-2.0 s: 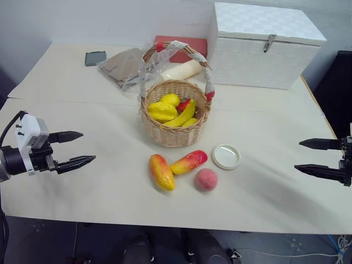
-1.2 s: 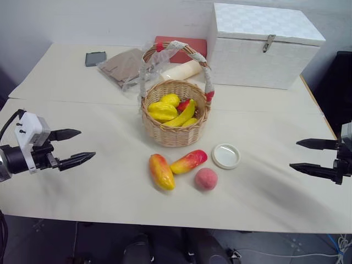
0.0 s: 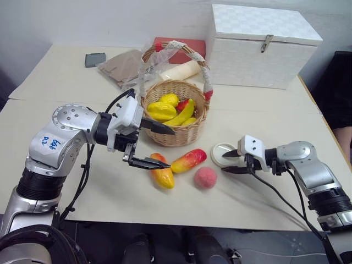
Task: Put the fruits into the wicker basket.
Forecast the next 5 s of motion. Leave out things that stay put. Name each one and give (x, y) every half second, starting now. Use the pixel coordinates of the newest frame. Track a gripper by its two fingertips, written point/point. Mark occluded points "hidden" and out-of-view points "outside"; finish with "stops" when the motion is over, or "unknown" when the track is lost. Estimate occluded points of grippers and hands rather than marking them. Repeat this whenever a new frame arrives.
white round lid: (225, 156) (236, 156) (281, 164) (282, 165) stops
orange-yellow mango: (162, 171) (165, 170) (162, 171) (162, 171) (162, 172) (162, 172) (164, 155) (170, 133) (175, 101) (175, 117) (176, 120)
left gripper: (175, 133)/(171, 166) (179, 132)/(174, 166) (181, 131)/(178, 164) (181, 137)/(173, 167) (181, 146)/(168, 172) (181, 155)/(162, 176) (172, 143)/(162, 162) (169, 124)/(168, 143) (167, 94)/(177, 111) (165, 92)/(177, 109) (139, 120)/(138, 147)
right gripper: (222, 156)/(221, 169) (235, 164)/(234, 168) (283, 170)/(277, 177) (272, 160)/(266, 177) (257, 150)/(254, 176) (242, 140)/(242, 174) (241, 137)/(240, 170) (239, 134)/(237, 166) (238, 129)/(234, 160) (239, 114)/(230, 144) (251, 126)/(243, 154)

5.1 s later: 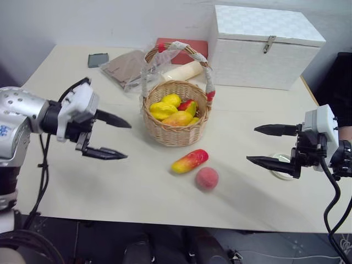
white round lid: (284, 166) (283, 166) (282, 165) (282, 165) (277, 163) (279, 163) (282, 166) hidden (278, 163) hidden hidden
orange-yellow mango: (176, 120) (176, 120) (175, 120) (174, 120) (171, 120) (171, 120) (173, 120) (171, 120) stops
pink peach: (207, 179) (206, 179) (206, 178) (200, 164) (178, 108) (174, 116) (176, 116) (174, 116) stops
red-yellow mango: (190, 161) (189, 161) (189, 161) (189, 161) (186, 161) (186, 161) (188, 162) (187, 162) (183, 157) (179, 130) (171, 90)
wicker basket: (177, 106) (177, 106) (176, 106) (175, 106) (171, 106) (171, 106) (174, 106) (172, 106) (170, 106) stops
left gripper: (132, 127)/(128, 157) (138, 135)/(134, 166) (149, 137)/(146, 169) (148, 131)/(147, 162) (139, 113)/(146, 141) (139, 113)/(146, 142) (140, 117)/(143, 147) (144, 138)/(140, 169) (143, 138)/(141, 169) (138, 126)/(141, 157) (134, 111)/(142, 139)
right gripper: (254, 129)/(246, 157) (231, 145)/(225, 172) (207, 164)/(203, 189) (203, 154)/(196, 173) (184, 98)/(172, 115) (194, 104)/(184, 126) (240, 152)/(238, 182) (203, 146)/(202, 173) (187, 148)/(186, 169) (188, 126)/(181, 142) (183, 87)/(174, 100)

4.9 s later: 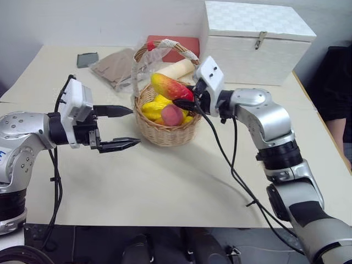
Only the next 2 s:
orange-yellow mango: (169, 120) (169, 119) (169, 119) (168, 114) (164, 103)
pink peach: (172, 116) (176, 114) (181, 112) (183, 108) (183, 100)
red-yellow mango: (172, 89) (167, 93) (163, 98) (162, 96) (166, 85)
wicker basket: (168, 105) (167, 105) (166, 106) (167, 101) (168, 90)
left gripper: (134, 112)/(141, 140) (136, 106)/(144, 135) (139, 101)/(147, 131) (140, 99)/(148, 128) (140, 98)/(148, 127)
right gripper: (181, 87)/(172, 102) (192, 83)/(179, 95) (203, 79)/(186, 89) (203, 74)/(188, 80) (199, 76)/(196, 78)

